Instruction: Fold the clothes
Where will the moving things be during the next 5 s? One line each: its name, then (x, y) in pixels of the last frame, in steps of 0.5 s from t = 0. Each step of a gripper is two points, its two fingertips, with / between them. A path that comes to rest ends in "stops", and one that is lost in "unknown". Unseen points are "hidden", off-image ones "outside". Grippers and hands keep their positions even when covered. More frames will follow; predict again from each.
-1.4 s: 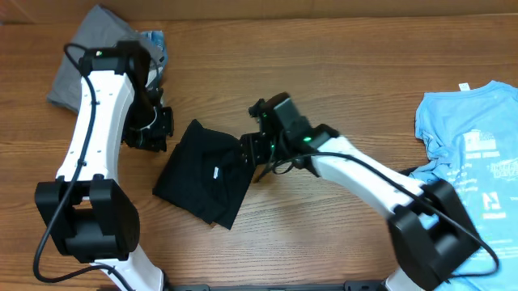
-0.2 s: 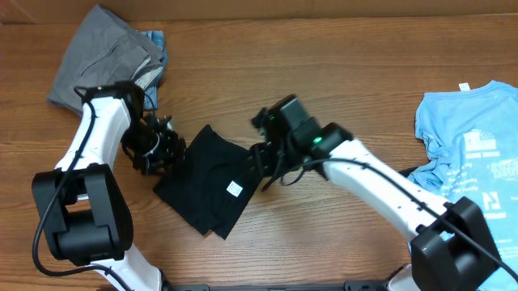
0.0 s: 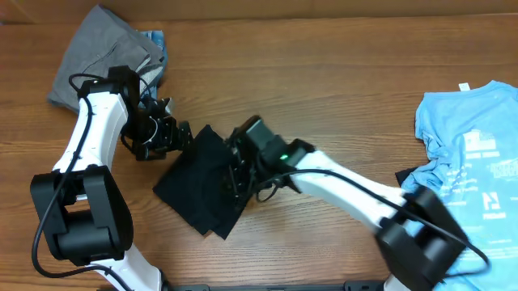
black folded garment with white label: (210, 181) (220, 183) (230, 186) (226, 171) (167, 89) (124, 49) (111, 62) stops
robot's left gripper: (164, 156)/(195, 148) (172, 157)/(201, 152) (204, 166)/(222, 165) (230, 178)/(232, 178) (178, 83)/(179, 82) (92, 37)/(104, 26) (24, 116)/(31, 80) (11, 99)/(43, 70) (49, 177)/(127, 180) (47, 180)/(125, 182) (47, 181)/(125, 182)
robot's right gripper: (224, 188)/(229, 188) (249, 202)/(253, 204) (262, 193)/(267, 195) (264, 195)/(269, 197) (285, 147)/(300, 152) (288, 148)/(303, 153) (293, 157)/(308, 163) (313, 141)/(333, 146) (375, 143)/(424, 139) (377, 144)/(426, 140) (421, 113)/(480, 116)

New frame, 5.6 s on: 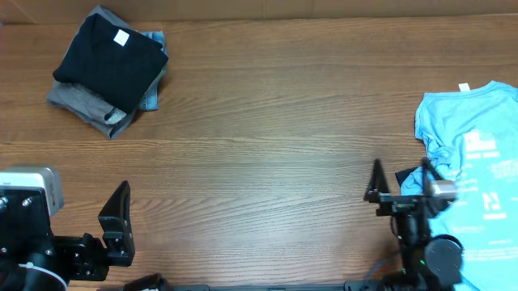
robot's left gripper: (47, 181)/(125, 182) (47, 180)/(125, 182) (52, 180)/(129, 184) (93, 101)/(161, 122) (144, 154)/(194, 171) (149, 160)/(195, 172) (153, 166)/(196, 177) stops
robot's right gripper: (375, 161)/(419, 160) (358, 168)/(399, 163) stops

